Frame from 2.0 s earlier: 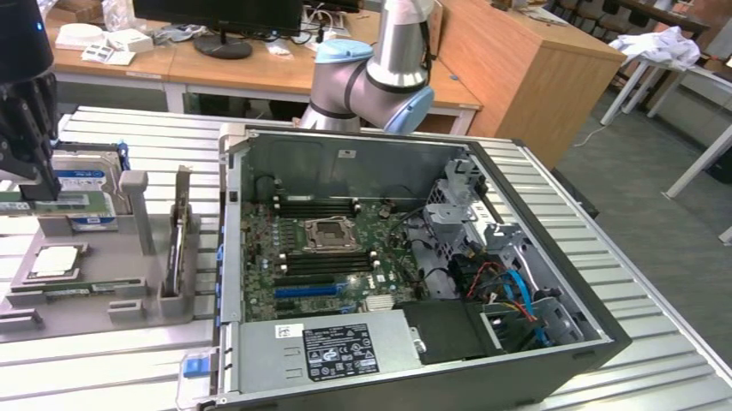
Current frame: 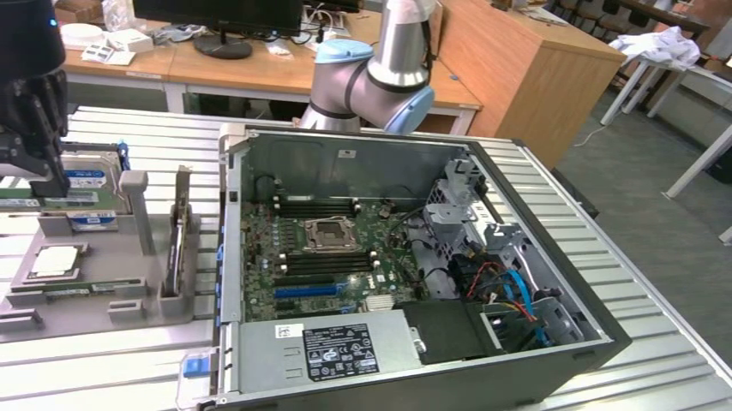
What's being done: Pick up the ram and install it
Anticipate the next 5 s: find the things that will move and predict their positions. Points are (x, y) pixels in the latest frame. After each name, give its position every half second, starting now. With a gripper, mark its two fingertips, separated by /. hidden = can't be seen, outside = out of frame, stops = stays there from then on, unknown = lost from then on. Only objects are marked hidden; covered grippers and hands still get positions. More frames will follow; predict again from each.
green RAM stick: (32, 200) (44, 201) (55, 200) (62, 200) (66, 200) (65, 198) (64, 196) (63, 192) (64, 192) (68, 192) (74, 192)
gripper: (56, 190)/(55, 191) (71, 190)/(70, 192) (81, 191)/(81, 192) (90, 191)/(90, 192) (93, 191)/(92, 192) (92, 189)/(92, 190) (91, 186)/(91, 187) (90, 182)/(90, 183) (90, 182)/(90, 183) (96, 182)/(96, 183) (103, 182)/(103, 183)

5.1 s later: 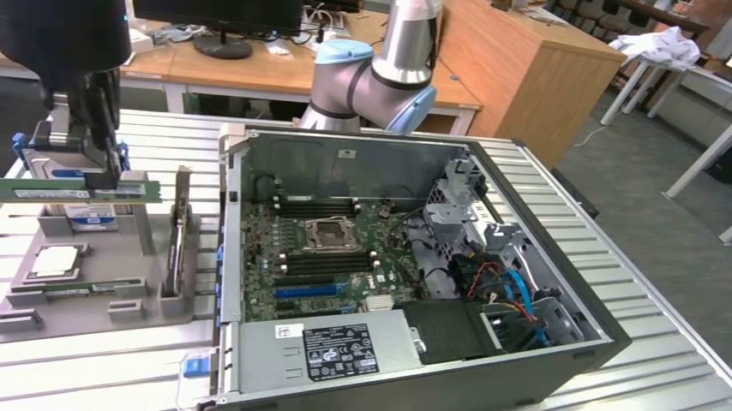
green RAM stick: (75, 192) (85, 192) (94, 192) (99, 192) (103, 192) (112, 192) (120, 192) (129, 193) (141, 193) (154, 193) (167, 193)
gripper: (105, 182)/(105, 183) (116, 182)/(116, 184) (125, 182)/(124, 184) (129, 183)/(128, 184) (134, 183)/(133, 184) (141, 183)/(141, 184) (150, 183)/(150, 184) (158, 183)/(158, 185) (168, 184)/(168, 185) (181, 184)/(181, 185) (193, 184)/(193, 185)

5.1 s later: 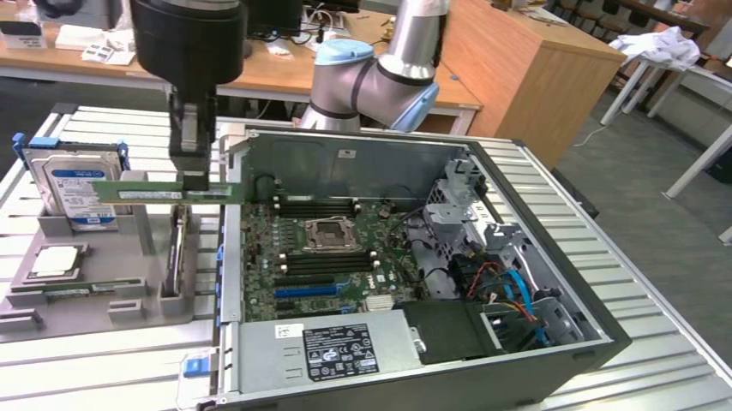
green RAM stick: (169, 193) (181, 193) (195, 193) (210, 194) (224, 194) (238, 194) (252, 194) (263, 194) (273, 194) (284, 194) (290, 195)
gripper: (196, 184)/(196, 185) (207, 185)/(207, 186) (221, 185)/(221, 186) (236, 185)/(236, 187) (252, 186)/(252, 187) (266, 186)/(266, 187) (278, 186)/(278, 187) (287, 187)/(288, 188) (298, 187)/(298, 188) (307, 187)/(307, 188) (313, 187)/(313, 188)

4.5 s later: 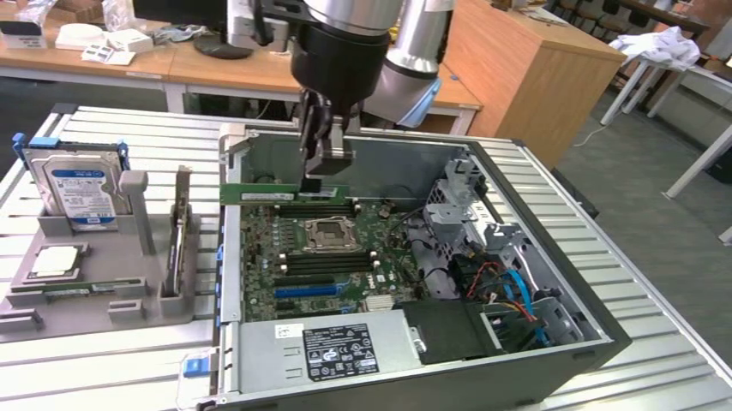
green RAM stick: (284, 194) (290, 195) (296, 195) (303, 195) (310, 195) (317, 195) (324, 195) (330, 195) (336, 195) stops
gripper: (307, 187)/(307, 188) (313, 187)/(313, 188) (320, 187)/(320, 188) (327, 187)/(327, 189) (333, 188)/(334, 189) (340, 188)/(340, 189) (346, 188)/(347, 189) (353, 188)/(353, 189) (359, 188)/(360, 189) (365, 188)/(365, 189) (367, 188)/(368, 189)

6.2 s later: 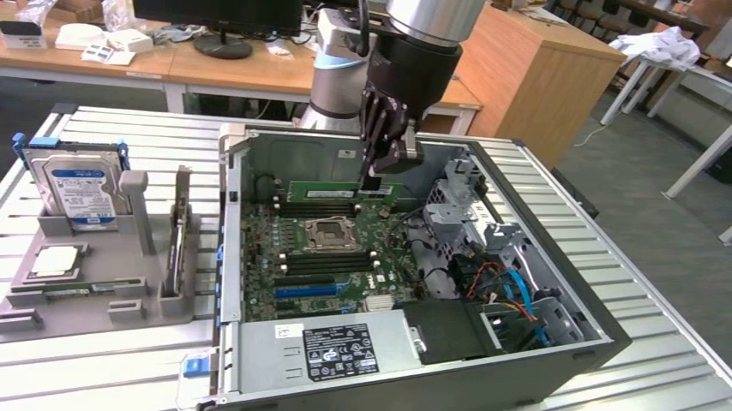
green RAM stick: (344, 193) (344, 190) (342, 187) (341, 183) (340, 179) (340, 176) (340, 176) (345, 176) (350, 177) stops
gripper: (366, 185)/(367, 186) (365, 182)/(366, 183) (364, 179)/(364, 180) (362, 175)/(363, 176) (361, 172)/(361, 173) (360, 169)/(360, 170) (361, 169)/(361, 170) (366, 169)/(366, 170) (372, 169)/(372, 170) stops

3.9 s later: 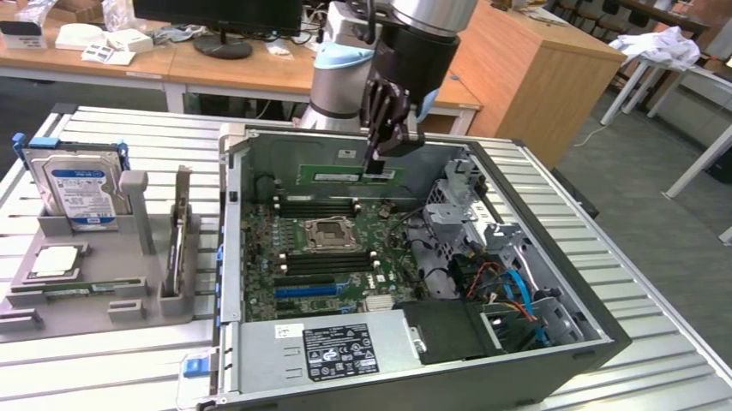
green RAM stick: (350, 177) (351, 178) (352, 178) (353, 179) (353, 180) (353, 182) (352, 184) (351, 187) (351, 190) stops
gripper: (371, 169)/(371, 170) (374, 169)/(375, 170) (374, 170)/(375, 170) (374, 171)/(374, 172) (373, 173)/(374, 174) (373, 175)/(373, 176) (372, 178)/(372, 179) (371, 180)/(372, 181) (371, 183)/(371, 184) stops

